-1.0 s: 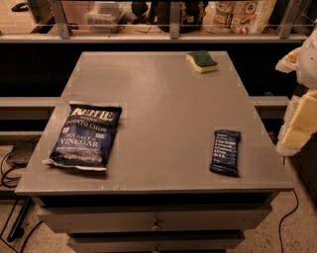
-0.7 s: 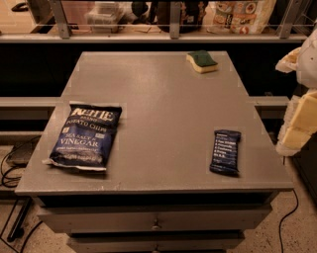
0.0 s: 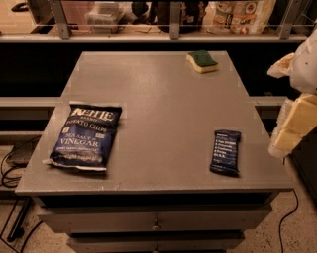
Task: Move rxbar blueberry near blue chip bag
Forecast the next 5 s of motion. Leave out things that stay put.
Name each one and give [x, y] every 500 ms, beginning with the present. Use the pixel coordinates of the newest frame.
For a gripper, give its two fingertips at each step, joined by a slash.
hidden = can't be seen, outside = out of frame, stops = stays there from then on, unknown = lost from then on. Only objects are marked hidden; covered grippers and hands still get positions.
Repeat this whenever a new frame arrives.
dark blue rxbar blueberry bar: [225, 152] [225, 152] [225, 152] [225, 152] [225, 152] [228, 143] [216, 135] [197, 126] [179, 118] [150, 122] [120, 126]
white robot gripper with yellow fingers: [275, 152]/[269, 73] [254, 161]/[254, 87] [233, 169]/[238, 102] [224, 173]/[232, 114] [220, 176]/[228, 124] [219, 157]/[225, 126] [208, 139]/[212, 120] [192, 122]/[194, 110] [176, 105]/[176, 99] [145, 109]/[145, 103] [115, 113]/[114, 107]

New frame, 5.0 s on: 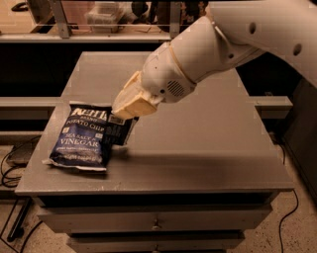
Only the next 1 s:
dark blue rxbar blueberry bar: [120, 126] [120, 146] [120, 166]
white robot gripper with yellow fingers: [115, 113]/[114, 107] [109, 130]/[107, 97] [103, 147]/[101, 86]

